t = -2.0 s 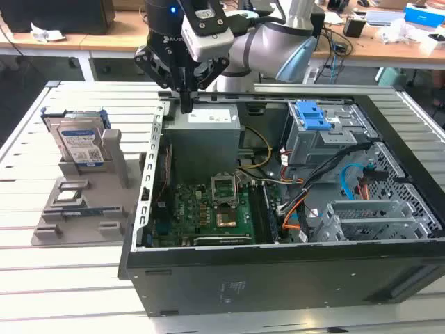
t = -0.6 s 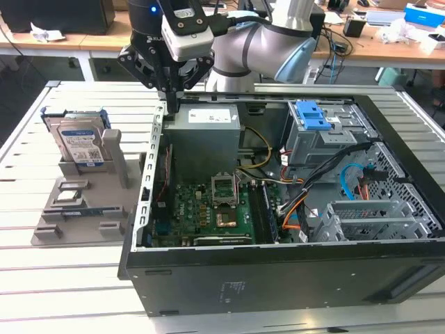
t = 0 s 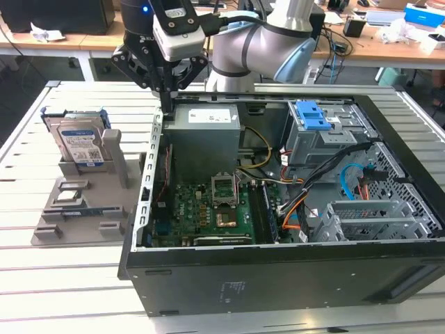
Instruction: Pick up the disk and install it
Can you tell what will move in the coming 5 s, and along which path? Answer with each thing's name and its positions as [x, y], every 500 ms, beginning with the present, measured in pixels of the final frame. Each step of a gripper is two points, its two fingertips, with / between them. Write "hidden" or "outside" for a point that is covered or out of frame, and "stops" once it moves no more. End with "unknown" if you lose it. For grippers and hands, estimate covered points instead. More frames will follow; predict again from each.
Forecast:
gripper: [170, 109]/[169, 109] [162, 109]/[162, 109] [155, 109]/[154, 109] [149, 109]/[149, 109] [144, 109]/[144, 109] [137, 109]/[137, 109] [133, 109]/[133, 109] [128, 109]/[127, 109] [114, 109]/[114, 109] [102, 109]/[102, 109] [88, 108]/[88, 108]

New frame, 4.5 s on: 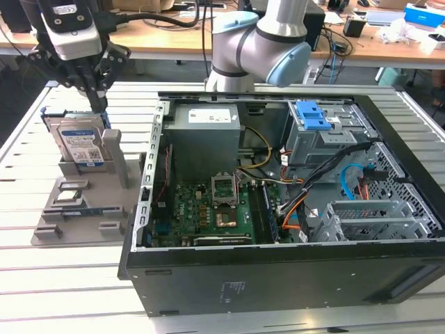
gripper: [102, 109]/[102, 109] [88, 108]/[88, 108] [69, 108]/[68, 108] [55, 107]/[54, 107] [46, 103]/[46, 103] [37, 101]/[37, 101] stops

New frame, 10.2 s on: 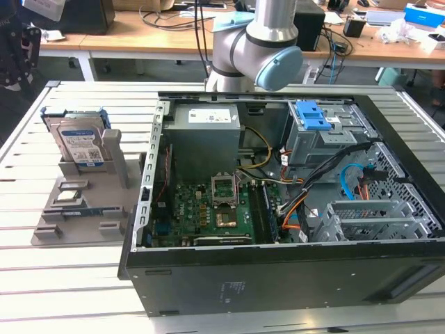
gripper: [29, 100]/[28, 100] [28, 100]/[28, 100] [27, 100]/[27, 101] [27, 101]/[27, 101] [27, 101]/[27, 101] [30, 96]/[24, 105] [32, 92]/[20, 108] [34, 90]/[23, 106] [40, 86]/[29, 101] [43, 84]/[33, 99] [46, 83]/[36, 98]

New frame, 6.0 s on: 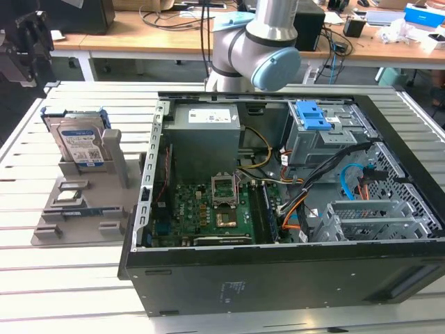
gripper: [50, 82]/[40, 97] [52, 82]/[42, 97] [54, 82]/[45, 97] [55, 84]/[46, 99] [58, 88]/[49, 103] [60, 94]/[52, 109] [63, 101]/[55, 116] [66, 107]/[58, 122] [68, 111]/[60, 126] [70, 117]/[63, 132] [72, 121]/[65, 136]

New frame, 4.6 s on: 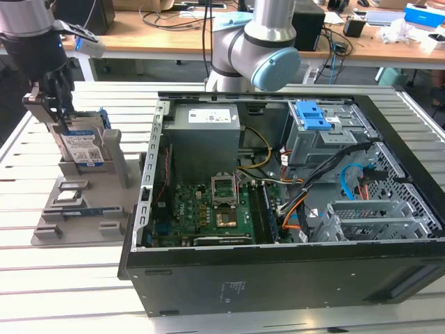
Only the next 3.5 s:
gripper: [70, 118]/[63, 133] [72, 122]/[65, 137] [72, 123]/[66, 138] stops

